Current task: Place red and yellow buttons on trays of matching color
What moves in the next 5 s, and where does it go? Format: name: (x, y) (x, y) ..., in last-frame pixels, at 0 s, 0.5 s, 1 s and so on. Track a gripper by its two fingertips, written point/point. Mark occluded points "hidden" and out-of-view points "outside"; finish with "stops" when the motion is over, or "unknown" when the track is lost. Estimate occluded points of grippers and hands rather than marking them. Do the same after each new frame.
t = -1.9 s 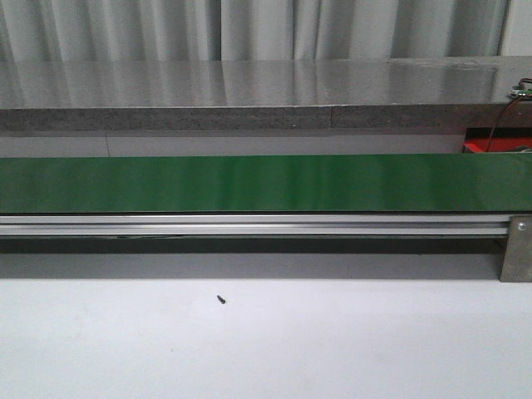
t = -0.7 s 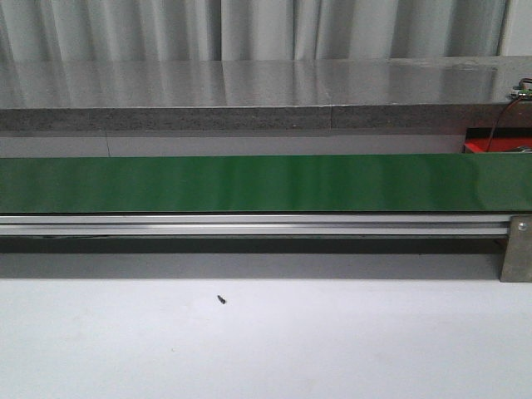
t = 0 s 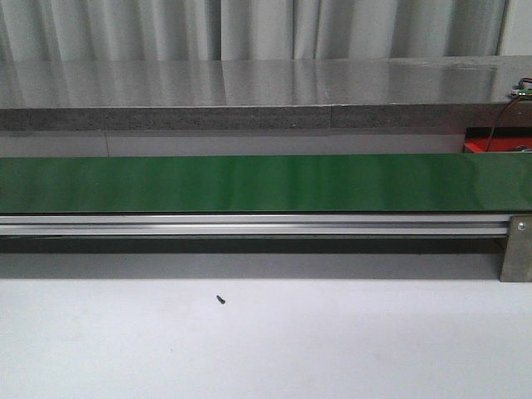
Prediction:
yellow push button: hidden hidden hidden hidden hidden (5, 172) (13, 156) (34, 155) (57, 155) (84, 155) (112, 155)

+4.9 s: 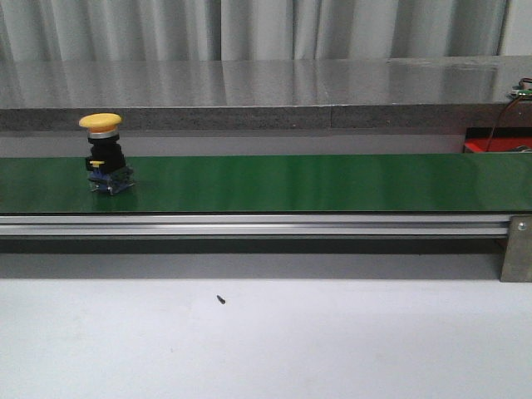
yellow push button: (106, 155) (132, 155) (163, 154) (190, 154) (217, 154) (246, 154) (273, 153) (299, 153) (324, 153) (349, 153) (376, 153)
red push button: hidden hidden hidden (2, 171) (11, 152) (33, 151) (58, 151) (82, 150) (106, 150) (129, 150) (155, 150)
robot's right gripper: outside outside outside outside outside outside outside outside (473, 86)/(530, 96) (369, 116)/(419, 119) (361, 152)/(402, 150)

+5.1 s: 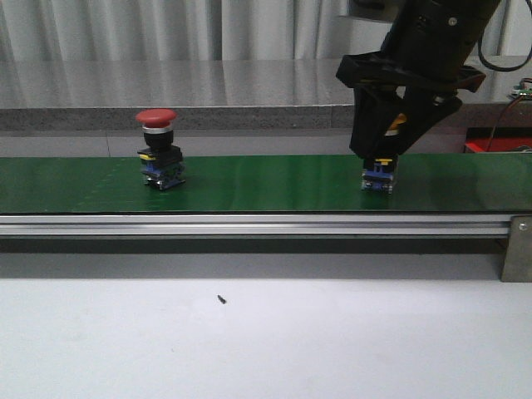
yellow push button: (382, 153) (408, 144) hidden hidden hidden hidden hidden hidden hidden hidden hidden
red push button: (160, 150) (182, 150) (209, 150) (235, 149) (259, 149) (285, 149) (311, 149) (337, 148) (364, 148) (390, 148) (413, 148)
robot's right gripper: (365, 153)/(398, 152) (395, 142)/(423, 142) outside outside outside outside outside outside (434, 125)/(478, 122) (407, 131)/(449, 128) (389, 141)/(428, 138)

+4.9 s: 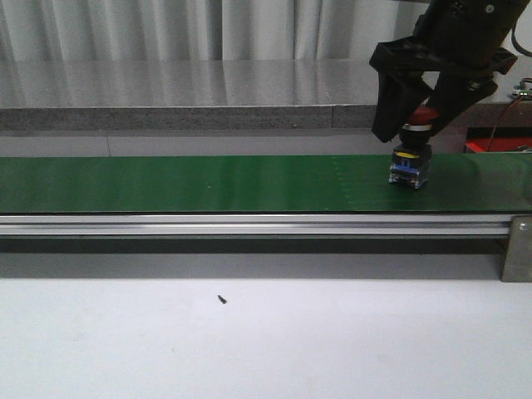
robot's right gripper: (390, 136)/(429, 134) (435, 159)/(464, 154) (438, 119)/(465, 114) outside outside outside outside outside outside outside outside

